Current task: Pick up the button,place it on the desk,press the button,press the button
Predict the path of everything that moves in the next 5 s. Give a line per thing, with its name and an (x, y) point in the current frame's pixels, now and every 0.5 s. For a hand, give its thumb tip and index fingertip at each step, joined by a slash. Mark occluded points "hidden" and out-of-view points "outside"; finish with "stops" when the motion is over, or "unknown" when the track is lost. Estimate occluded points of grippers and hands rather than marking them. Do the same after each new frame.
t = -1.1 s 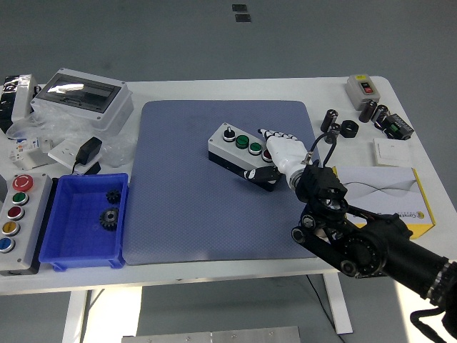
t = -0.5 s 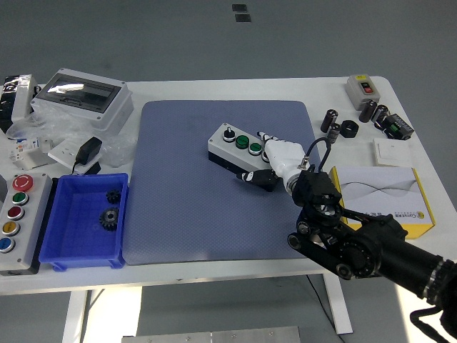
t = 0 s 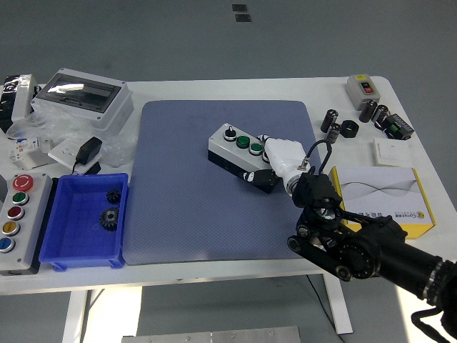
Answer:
grey push-button control box: (246, 158) (226, 170) (209, 182) (209, 192) (222, 193) stops
white and black robot hand: (240, 175)/(258, 136) (226, 190)/(236, 146) (212, 203)/(216, 156) (214, 212)/(213, 167) (218, 209)/(209, 165) (230, 204)/(218, 156) (257, 166)/(251, 110) (253, 189)/(241, 173) (239, 189)/(231, 179) (239, 182)/(231, 170) (241, 133)/(231, 119)

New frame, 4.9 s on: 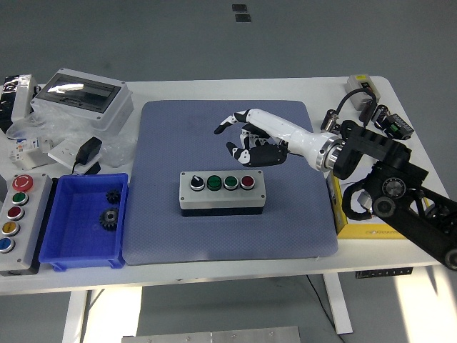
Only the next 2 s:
white and black robot hand: (228, 144)/(216, 132) (293, 86)/(291, 68) (363, 83)/(332, 77) (366, 76)/(336, 69) (366, 71)/(340, 61)

